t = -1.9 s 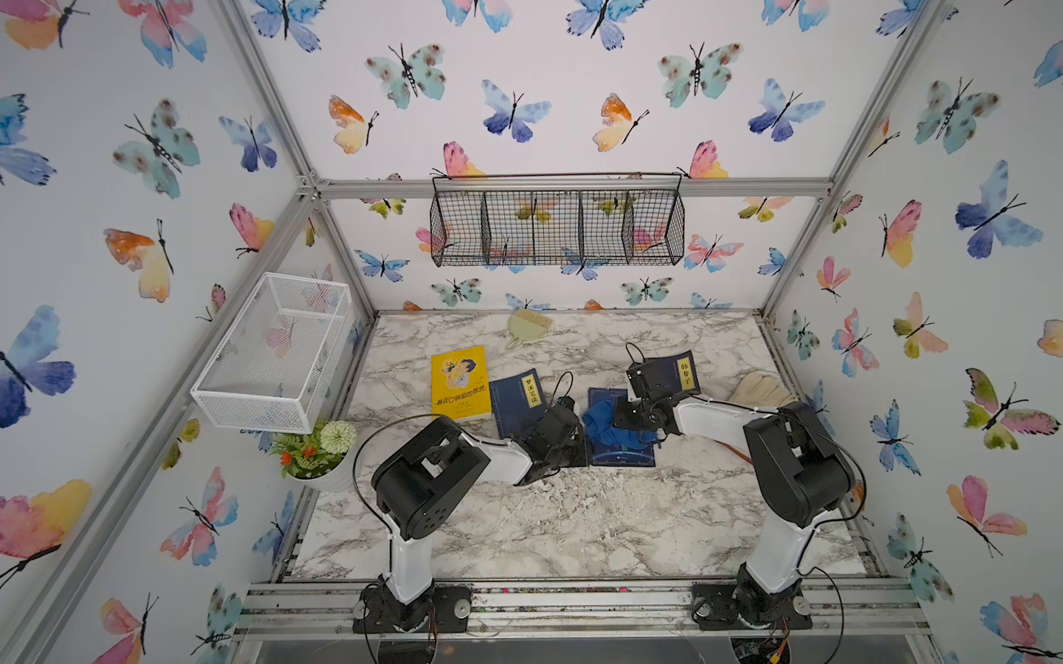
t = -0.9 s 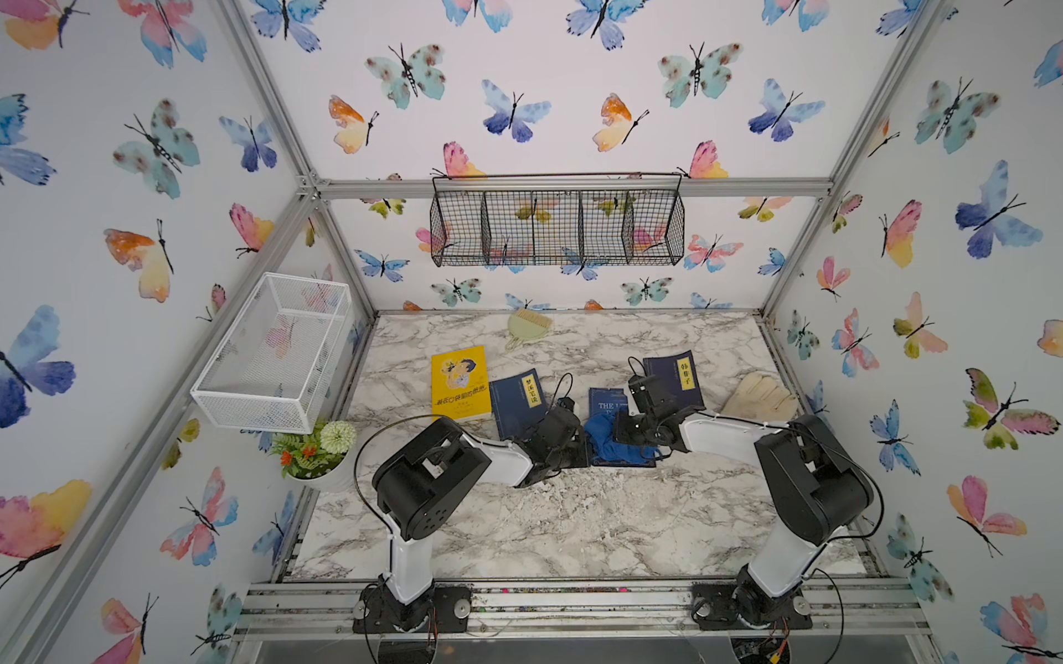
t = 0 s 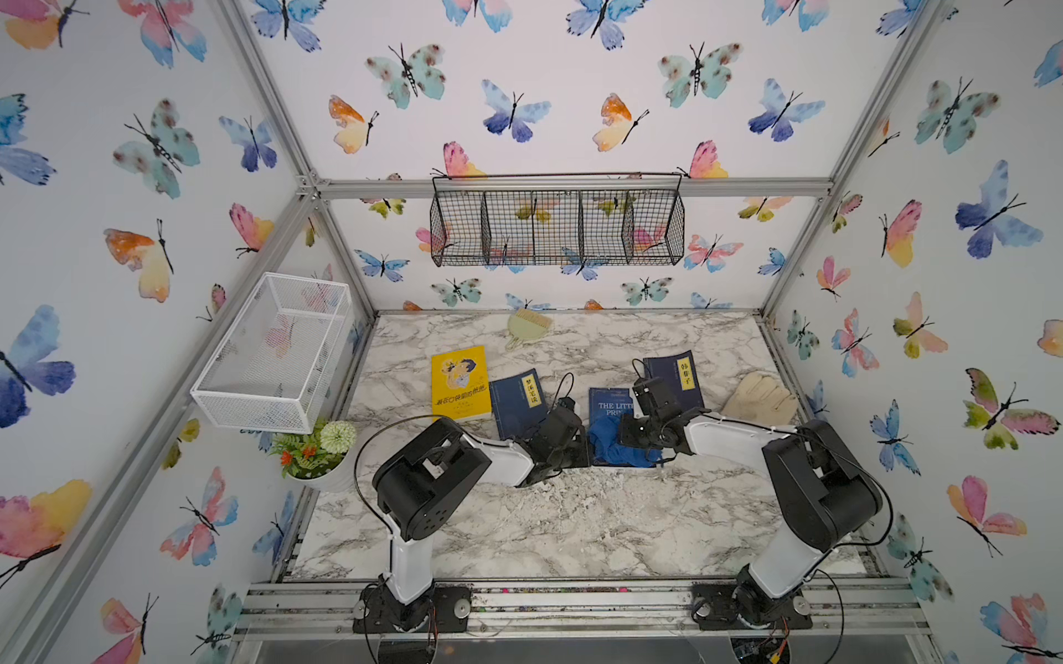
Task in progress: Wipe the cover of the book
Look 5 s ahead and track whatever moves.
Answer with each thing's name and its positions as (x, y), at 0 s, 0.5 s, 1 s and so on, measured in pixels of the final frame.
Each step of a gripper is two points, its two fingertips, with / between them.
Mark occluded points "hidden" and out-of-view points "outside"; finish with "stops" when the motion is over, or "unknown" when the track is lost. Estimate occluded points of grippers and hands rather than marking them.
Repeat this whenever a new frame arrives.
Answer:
blue cloth: (626, 443) (636, 440) (626, 442) (635, 432) (631, 428) (625, 425) (626, 418) (633, 414) (624, 411) (621, 425) (626, 441)
robot's right gripper: (620, 435)/(623, 435) (636, 431)/(639, 431) (623, 429)/(626, 430) (627, 424)/(630, 424) (632, 418)/(634, 419) (620, 419)/(623, 420) (635, 413)/(638, 414) (622, 405)/(625, 405) (623, 407)/(626, 408) (624, 402)/(627, 402) (623, 437)/(626, 437)

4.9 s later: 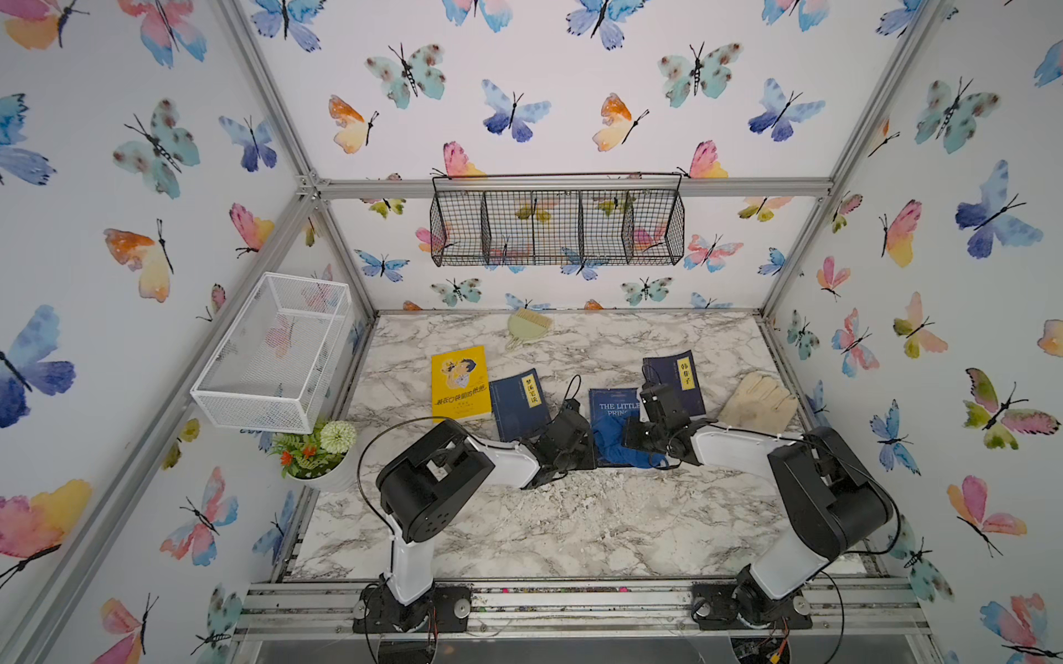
blue cloth: (628, 445) (618, 425) (628, 447) (629, 441) (626, 398) (580, 391) (529, 402) (522, 399) (516, 399) stops
robot's left gripper: (594, 453)/(598, 453) (593, 454)/(598, 454) (594, 453)/(598, 453) (593, 454)/(598, 454) (571, 440)/(589, 439) (493, 438)/(509, 433) stops
robot's right gripper: (624, 435)/(627, 436) (609, 419)/(612, 420) (620, 438)/(622, 439) (621, 429)/(624, 430) (635, 393)/(638, 394) (571, 362)/(574, 362) (529, 402)/(531, 402) (504, 388)/(507, 388) (518, 415)/(520, 415) (491, 398)/(494, 398) (511, 419)/(514, 419)

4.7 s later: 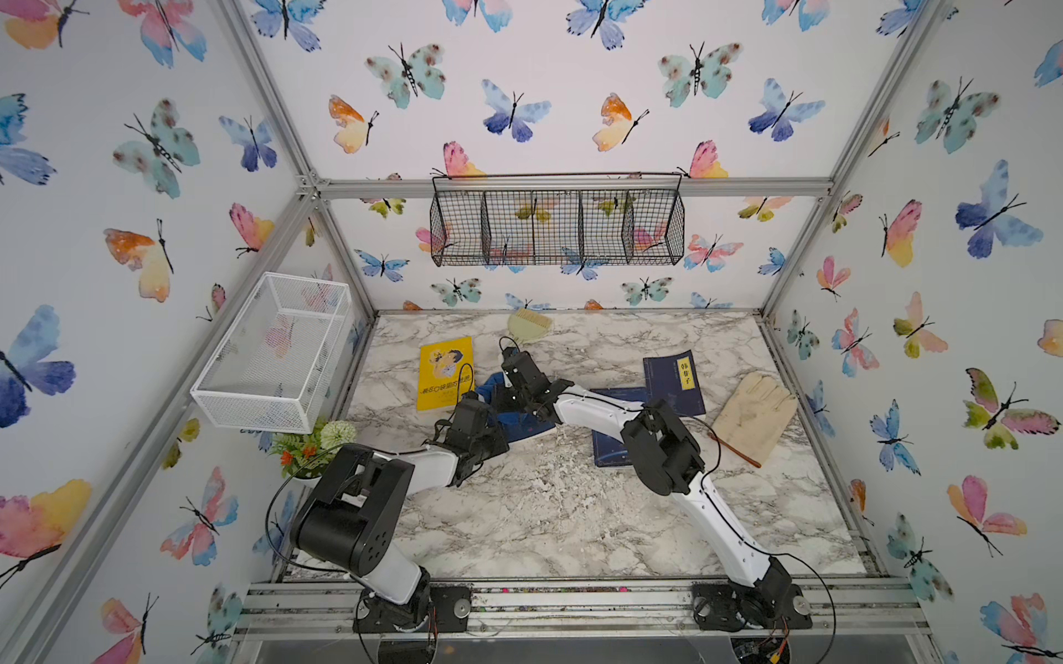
blue cloth: (505, 398) (517, 405) (528, 411) (520, 401) (527, 406) (535, 415) (533, 411) (521, 399) (525, 417) (520, 415) (513, 408)
robot's right gripper: (492, 399)/(495, 399) (505, 409)/(508, 409) (522, 398)/(525, 398) (507, 389)/(510, 389) (535, 409)/(538, 409) (517, 380)/(519, 380) (537, 410)/(540, 409) (523, 395)/(525, 394) (519, 410)/(522, 409) (513, 423)/(515, 422) (496, 406)/(498, 406)

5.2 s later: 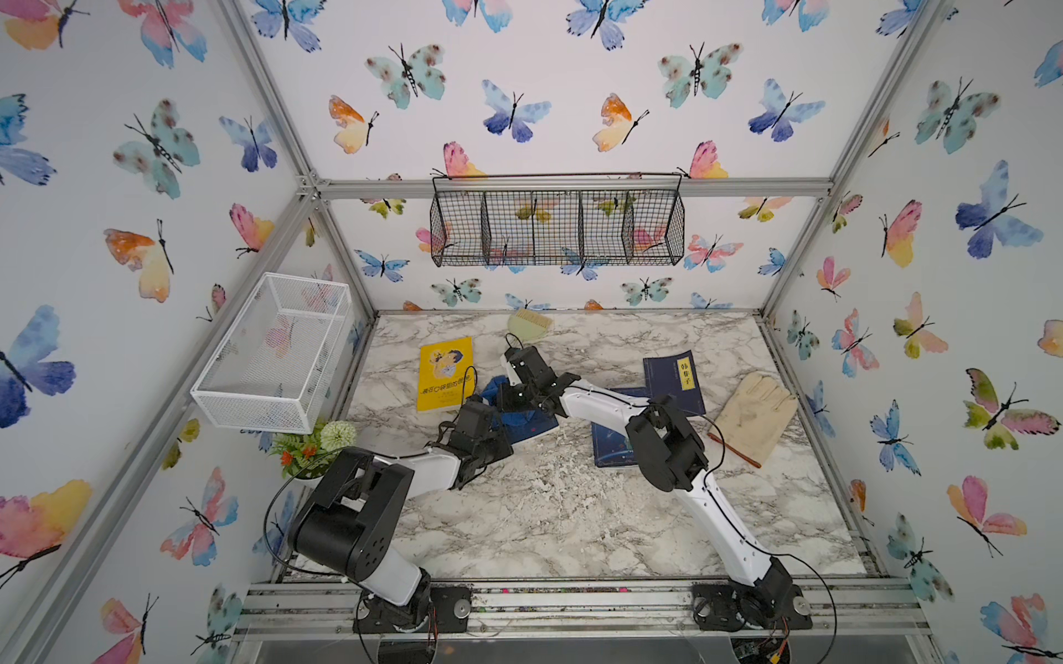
blue cloth: (507, 398) (513, 400) (520, 402) (515, 392) (533, 413) (527, 406) (520, 399) (513, 392) (530, 412) stops
robot's right gripper: (494, 403)/(497, 403) (512, 419)/(514, 419) (513, 400)/(515, 400) (512, 391)/(514, 391) (529, 408)/(531, 408) (509, 389)/(512, 389) (529, 410)/(532, 410) (510, 390)/(513, 390) (530, 414)/(533, 413) (518, 418)/(520, 418) (526, 417)/(529, 417)

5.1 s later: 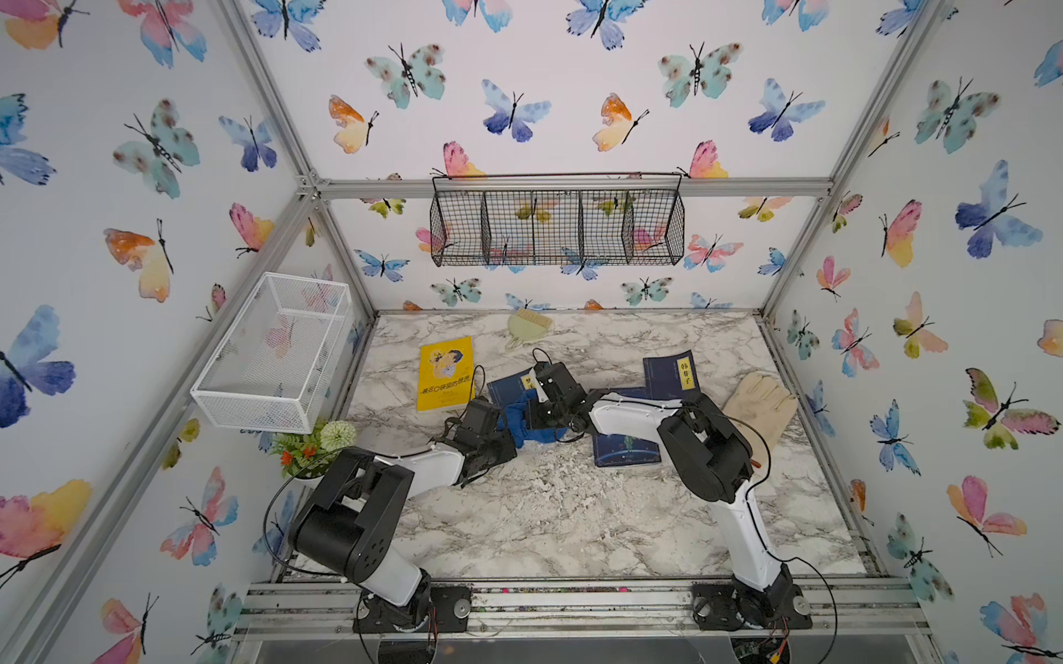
blue cloth: (533, 420) (520, 403) (546, 396) (577, 373) (592, 370) (602, 373) (602, 379) (595, 385) (588, 389) (582, 392) (576, 395)
navy book with yellow label: (522, 405) (522, 405) (522, 405) (522, 405) (537, 400) (557, 395) stops
robot's left gripper: (508, 447)/(511, 446) (507, 450)/(511, 449) (493, 445)/(515, 437) (494, 423)/(515, 411) (524, 405)/(543, 396) (514, 389)/(538, 380) (425, 371)/(451, 353) (426, 379)/(451, 359) (415, 399)/(440, 374) (415, 408)/(436, 378) (422, 402)/(443, 374)
robot's right gripper: (526, 417)/(529, 417) (515, 399)/(517, 399) (537, 386)/(539, 386) (585, 355)/(588, 355) (607, 359)/(610, 358) (610, 358)/(613, 358) (603, 366)/(606, 366) (596, 371)/(599, 371) (588, 379)/(591, 379) (584, 381)/(587, 381) (577, 381)/(579, 381)

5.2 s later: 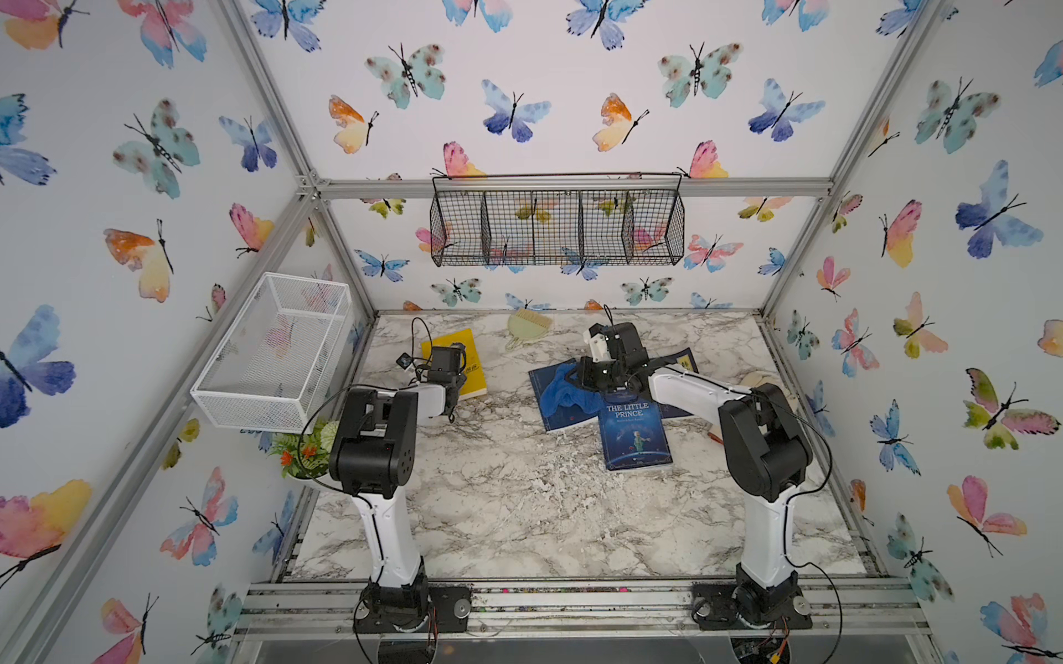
blue cloth: (570, 392) (525, 365) (502, 367) (507, 372) (518, 376) (553, 370) (560, 384) stops
robot's left gripper: (427, 400)/(448, 375) (437, 395)/(459, 374) (439, 393)/(458, 375) (443, 390)/(460, 376) (456, 392)/(471, 382) (471, 391)/(494, 380) (442, 355)/(470, 332) (432, 335)/(455, 310) (442, 341)/(459, 311) (456, 342)/(474, 314) (476, 348)/(502, 327)
robot's right gripper: (563, 377)/(565, 378) (523, 351)/(525, 352) (497, 357)/(498, 358) (488, 367)/(490, 368) (505, 375)/(507, 375) (542, 353)/(545, 353) (554, 375)/(556, 375) (552, 380)/(554, 380) (550, 384)/(552, 384) (551, 384)/(553, 384) (554, 377)/(556, 377)

